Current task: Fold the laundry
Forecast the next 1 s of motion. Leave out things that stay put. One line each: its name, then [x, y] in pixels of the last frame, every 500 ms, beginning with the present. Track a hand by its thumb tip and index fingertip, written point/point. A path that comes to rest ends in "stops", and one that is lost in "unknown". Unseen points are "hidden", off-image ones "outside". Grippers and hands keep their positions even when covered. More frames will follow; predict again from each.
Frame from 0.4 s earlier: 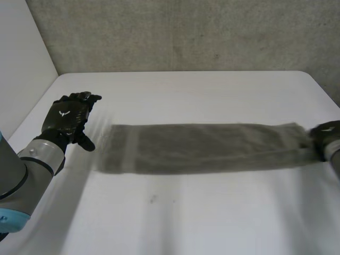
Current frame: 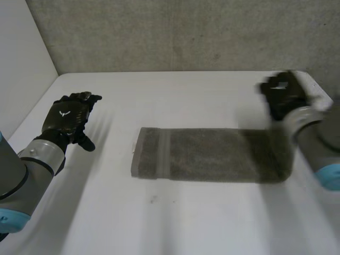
gray towel: [218, 152] [190, 152] [190, 152]
left robot hand: [92, 148]/[100, 98] [95, 150]/[104, 99] [105, 156]/[116, 105]
right robot hand: [267, 97]/[259, 88] [142, 165]/[129, 144] [251, 185]/[239, 155]

